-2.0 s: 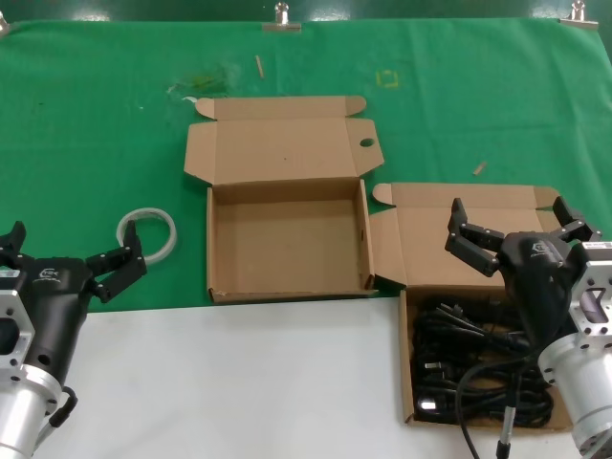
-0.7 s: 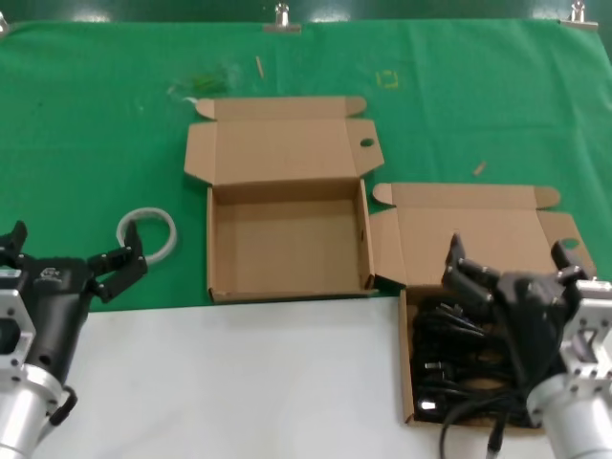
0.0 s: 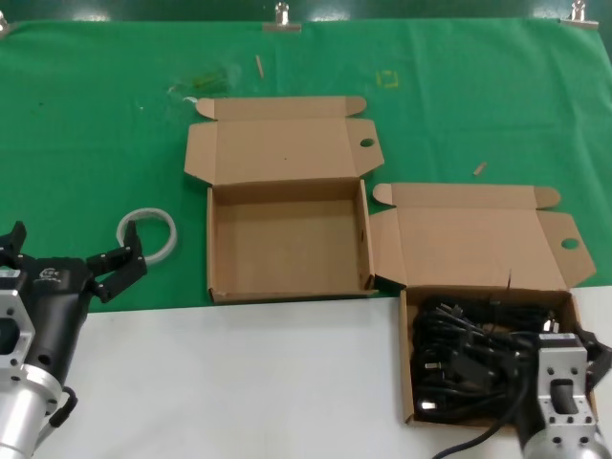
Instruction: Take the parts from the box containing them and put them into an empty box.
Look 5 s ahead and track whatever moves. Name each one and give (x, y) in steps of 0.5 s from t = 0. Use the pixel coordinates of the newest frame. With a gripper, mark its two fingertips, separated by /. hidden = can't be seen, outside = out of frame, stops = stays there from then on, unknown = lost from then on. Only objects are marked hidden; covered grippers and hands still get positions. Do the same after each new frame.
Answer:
bundled black power cord: (482, 332) (482, 332) (482, 332) (482, 332) (485, 328) (494, 317) (504, 306) (471, 270) (385, 213) (322, 199) (274, 215)
robot's right gripper: (469, 327)/(572, 325) (489, 352)/(582, 322) (463, 343)/(542, 298) (460, 344)/(536, 300) (468, 339)/(533, 305) (481, 327)/(515, 309) (496, 318)/(513, 310) (492, 283)/(503, 277) (396, 206)/(406, 199) (278, 201)/(286, 192) (265, 219)/(272, 210)

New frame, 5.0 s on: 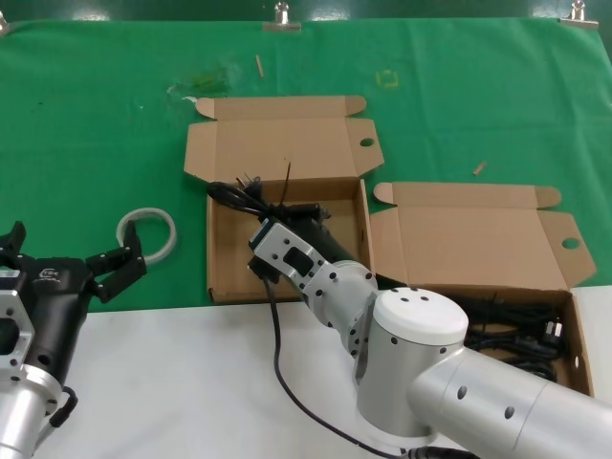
bundled black power cord: (274, 215) (276, 225) (279, 234) (282, 244) stops
robot's right gripper: (265, 219)/(272, 210) (266, 220)/(274, 210) (261, 227)/(279, 204) (248, 231)/(288, 191) (249, 218)/(320, 174) (283, 199)/(371, 168) (344, 188)/(437, 172) (419, 194)/(514, 189) (451, 201)/(547, 200) stops

